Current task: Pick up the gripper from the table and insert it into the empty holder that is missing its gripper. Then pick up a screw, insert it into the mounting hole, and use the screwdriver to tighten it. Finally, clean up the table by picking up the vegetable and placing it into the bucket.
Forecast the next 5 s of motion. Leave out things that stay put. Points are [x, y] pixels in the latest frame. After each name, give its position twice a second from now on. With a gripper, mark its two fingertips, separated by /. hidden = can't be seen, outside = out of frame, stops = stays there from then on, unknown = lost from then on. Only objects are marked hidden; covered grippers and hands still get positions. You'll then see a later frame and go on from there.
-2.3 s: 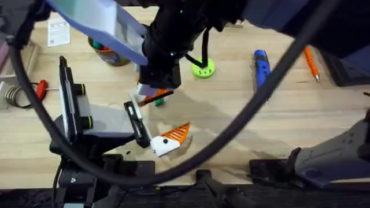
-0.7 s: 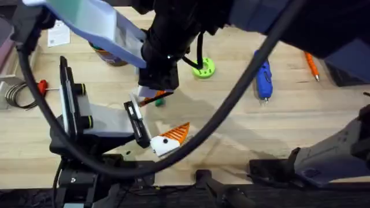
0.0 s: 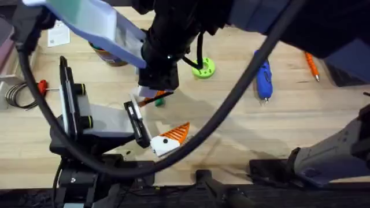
small black screw: hidden hidden hidden hidden hidden hidden [145, 92] [145, 92] [146, 93] [148, 98] [151, 106]
left gripper: [174, 91]/[190, 122] [174, 91]/[190, 122] [174, 91]/[190, 122] [174, 91]/[190, 122] [174, 92]/[190, 123] [174, 91]/[190, 123] [175, 91]/[190, 123] [175, 91]/[190, 123] [175, 92]/[190, 122] [177, 96]/[187, 117] [180, 103]/[182, 108]
right gripper: [143, 91]/[146, 93] [143, 91]/[146, 93] [143, 91]/[146, 94] [143, 91]/[146, 94] [144, 89]/[146, 97] [142, 80]/[144, 93] [173, 60]/[172, 74] [227, 40]/[221, 53] [251, 43]/[243, 55] [262, 49]/[252, 59] [277, 50]/[266, 59]

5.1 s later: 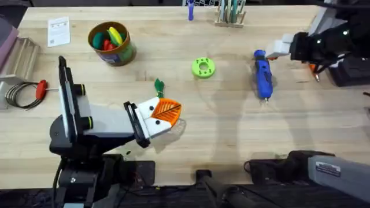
blue electric screwdriver: [263, 75] [263, 75] [263, 75] [263, 75] [264, 76] [264, 59] [265, 15] [237, 5] [191, 13] [162, 30] [151, 42]
right gripper: [280, 50]/[268, 59] [288, 57]/[271, 63] [285, 64]/[256, 64] [274, 67]/[251, 67] [272, 69]/[254, 69] [271, 70]/[256, 69] outside outside outside [155, 3]/[152, 13] [144, 18]/[143, 37]

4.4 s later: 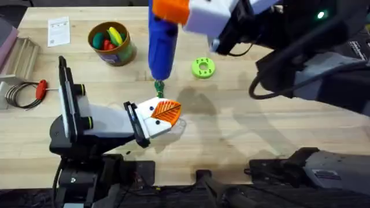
blue electric screwdriver: [164, 28] [153, 40] [143, 52] [137, 59] [135, 59] [135, 59] [135, 59] [135, 60] [144, 28] [160, 3] [231, 21]
small black screw: [151, 108] hidden hidden hidden hidden hidden hidden hidden [144, 94] stops
left gripper: [181, 104]/[182, 106] [181, 104]/[182, 106] [181, 104]/[182, 106] [181, 104]/[182, 106] [181, 104]/[182, 106] [181, 104]/[182, 106] [181, 104]/[182, 106] [181, 104]/[182, 106] [177, 91]/[188, 121] stops
right gripper: [157, 0]/[154, 9] [147, 15]/[144, 32] [136, 29]/[135, 55] [129, 38]/[129, 69] [127, 39]/[127, 68] [127, 39]/[127, 68] [127, 39]/[127, 68] [126, 40]/[125, 70] [135, 3]/[131, 25] outside [239, 0]/[234, 1]

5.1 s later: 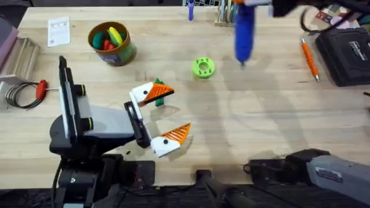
blue electric screwdriver: [245, 24] [261, 54] [258, 64] stops
green toy vegetable: [159, 92] [159, 92] [159, 92] [159, 92] [159, 92] [159, 92] [159, 92] [159, 92] [157, 88] [153, 78] [112, 32]
small black screw: [145, 92] [145, 92] [145, 92] [145, 92] [134, 89] hidden hidden hidden hidden hidden hidden
left gripper: [174, 91]/[190, 122] [174, 91]/[190, 122] [174, 91]/[190, 122] [174, 91]/[190, 122] [162, 83]/[183, 105] [140, 70]/[170, 80] [135, 75]/[168, 78] [136, 85]/[173, 86] [144, 89]/[171, 89] [147, 78]/[160, 78] [107, 29]/[117, 27]
right gripper: [239, 0]/[234, 1] [260, 46]/[251, 54] [255, 57]/[251, 69] [262, 48]/[238, 66] [260, 29]/[239, 42] [289, 51]/[257, 61] [290, 70]/[258, 80] stops

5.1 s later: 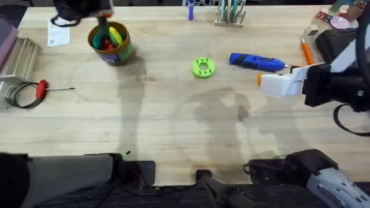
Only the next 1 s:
green toy vegetable: [102, 21] [101, 32] [105, 38]
left gripper: [97, 17]/[107, 15] [96, 29]/[106, 27] [85, 36]/[114, 28]

